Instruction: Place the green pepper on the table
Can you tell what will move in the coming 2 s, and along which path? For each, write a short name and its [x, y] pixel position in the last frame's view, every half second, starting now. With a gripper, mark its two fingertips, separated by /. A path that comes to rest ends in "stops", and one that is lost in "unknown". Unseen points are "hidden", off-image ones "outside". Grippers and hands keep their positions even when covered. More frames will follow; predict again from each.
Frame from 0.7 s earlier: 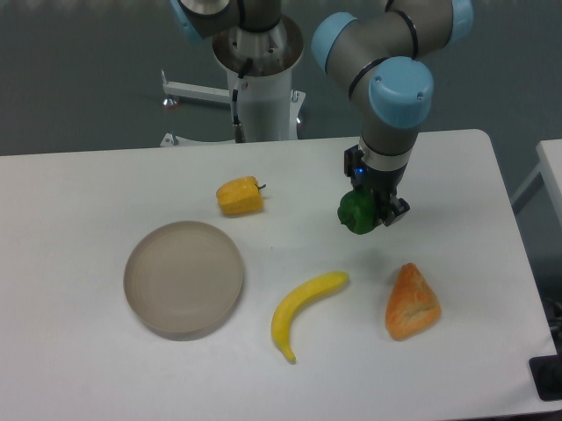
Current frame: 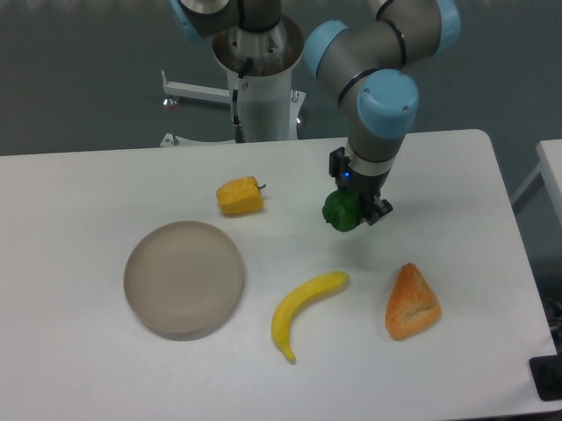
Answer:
green pepper: [342, 210] [308, 218] [304, 230] [312, 231] [312, 231]
gripper: [355, 211]/[352, 207] [319, 218]/[314, 213] [325, 242]/[299, 209] [353, 248]/[323, 215] [390, 231]/[357, 195]

